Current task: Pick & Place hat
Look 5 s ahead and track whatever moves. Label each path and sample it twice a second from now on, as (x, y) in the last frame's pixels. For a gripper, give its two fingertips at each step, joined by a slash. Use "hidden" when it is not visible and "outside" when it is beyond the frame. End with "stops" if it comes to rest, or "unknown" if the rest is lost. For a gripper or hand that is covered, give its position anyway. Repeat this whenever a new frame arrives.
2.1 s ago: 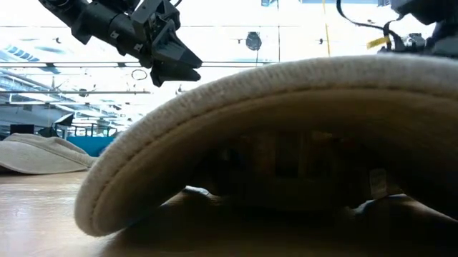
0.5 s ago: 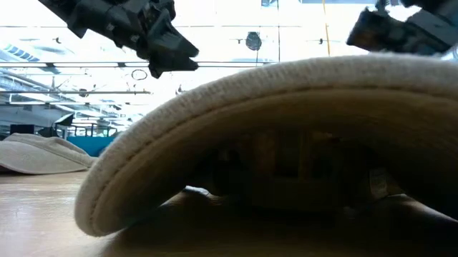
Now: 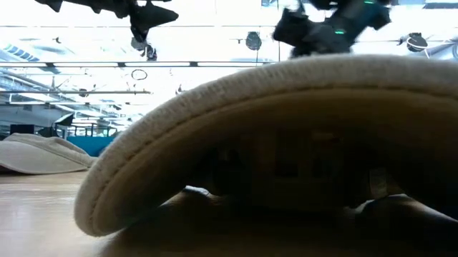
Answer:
robot's left gripper: (179, 15)/outside (168, 24)/(164, 9) (169, 40)/(166, 27) (183, 66)/(181, 55) (199, 117)/(199, 110) (206, 121)/(208, 114) (202, 146)/(204, 143) (205, 144)/(207, 141) (206, 143)/(206, 142) (209, 116)/(209, 116) (167, 72)/(167, 72)
robot's right gripper: (272, 99)/(272, 99) (222, 106)/(222, 106) (217, 105)/(216, 106) (245, 76)/(244, 79) (276, 75)/(276, 81) (284, 79)/(283, 83) (286, 85)/(285, 87) (291, 92)/(289, 94) (291, 94)/(290, 96) (291, 93)/(290, 95) (290, 77)/(288, 79)

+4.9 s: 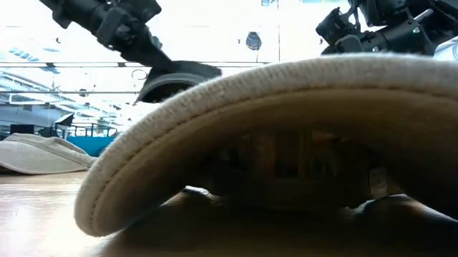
gray cap: (179, 84) (140, 80) (128, 97) (122, 120) (121, 129) (123, 131) (124, 134) (126, 136) stops
robot's left gripper: (179, 68)/(178, 68) (144, 66)/(143, 66) (137, 95)/(136, 95) (135, 116)/(134, 116) (136, 125)/(135, 127) (142, 105)/(137, 113) (129, 112)/(138, 115) (116, 131)/(127, 136) (112, 131)/(120, 139) (143, 97)/(152, 101) (150, 117)/(157, 123)
robot's right gripper: (290, 83)/(288, 85) (293, 58)/(291, 61) (294, 55)/(292, 59) (299, 70)/(297, 72) (300, 74)/(298, 76) (299, 73)/(297, 75) (298, 75)/(297, 77) (296, 67)/(296, 70) stops

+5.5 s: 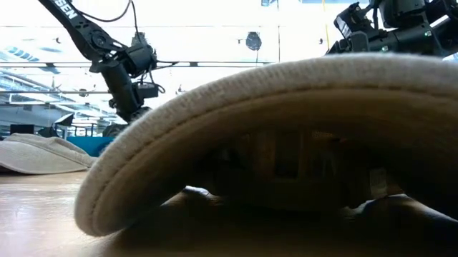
gray cap: (129, 138) (128, 133) (127, 128) (119, 135) (121, 143) (120, 143) (117, 140) stops
blue bin: (114, 151) (113, 150) (111, 150) (100, 148) (101, 149) (106, 150) stops
robot's left gripper: (142, 130)/(149, 136) (150, 135)/(150, 135) (143, 127)/(143, 128) (126, 134)/(126, 134) (128, 149)/(128, 150) (131, 137)/(134, 141) (130, 134)/(133, 138) (127, 117)/(131, 120) (107, 139)/(112, 141) (113, 138)/(119, 140) (133, 113)/(138, 110)
robot's right gripper: (297, 69)/(296, 71) (297, 71)/(296, 73) (300, 79)/(299, 81) (299, 78)/(298, 80) (299, 76)/(298, 78) (299, 77)/(298, 79) (300, 79)/(299, 81) (301, 82)/(300, 84) (300, 79)/(299, 81) (301, 77)/(300, 80) (298, 68)/(297, 73)

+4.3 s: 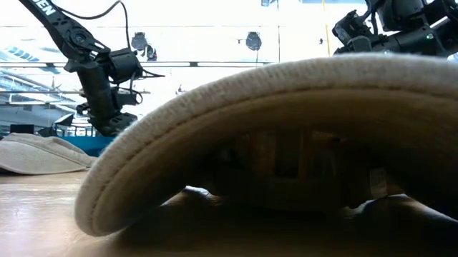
robot's left gripper: (112, 145)/(117, 148) (122, 124)/(128, 124) (130, 101)/(129, 96) (152, 69)/(152, 64) (192, 78)/(195, 75) (201, 66)/(204, 61) (202, 67)/(205, 61) (198, 72)/(201, 65) (197, 66)/(199, 59) stops
robot's right gripper: (300, 78)/(299, 81) (301, 77)/(299, 79) (301, 74)/(300, 79) (300, 61)/(298, 68) (312, 67)/(306, 75) (312, 66)/(307, 74) (362, 22)/(348, 40) outside outside outside outside

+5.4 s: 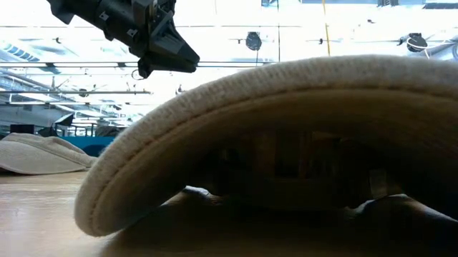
maroon cap: hidden hidden hidden (426, 63) (314, 71) (267, 85) hidden hidden hidden hidden hidden
robot's left gripper: (197, 67)/(199, 59) (200, 61)/(202, 52) (200, 60)/(203, 52) (207, 50)/(209, 42) (199, 35)/(201, 28) (187, 22)/(189, 15) (184, 50)/(187, 47) (181, 53)/(184, 51) (181, 55)/(184, 54) stops
robot's right gripper: outside outside outside outside (300, 69)/(300, 69) (262, 85)/(262, 85) (251, 101)/(251, 101) (254, 113)/(254, 113) (254, 114)/(254, 114) (253, 114)/(254, 114) (259, 126)/(259, 123)

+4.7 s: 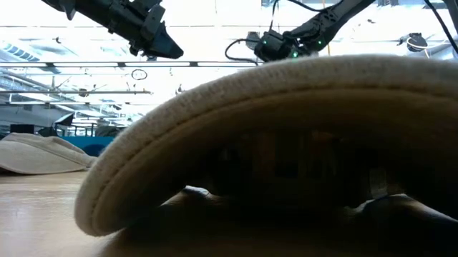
robot's left gripper: (181, 56)/(184, 54) (180, 58)/(183, 56) (180, 58)/(183, 56) (180, 58)/(183, 56) (180, 59)/(183, 56) (182, 55)/(185, 53) (182, 56)/(185, 53) (181, 59)/(184, 56) (179, 62)/(182, 60) (177, 65)/(180, 64) (175, 70)/(177, 68)
robot's right gripper: (259, 124)/(259, 122) (256, 116)/(257, 113) (263, 133)/(262, 131) (259, 136)/(258, 132) (266, 139)/(268, 139) (271, 156)/(273, 156) (273, 158)/(276, 158) (264, 148)/(268, 148) (270, 114)/(273, 115) (266, 85)/(267, 89) (270, 86)/(268, 89)

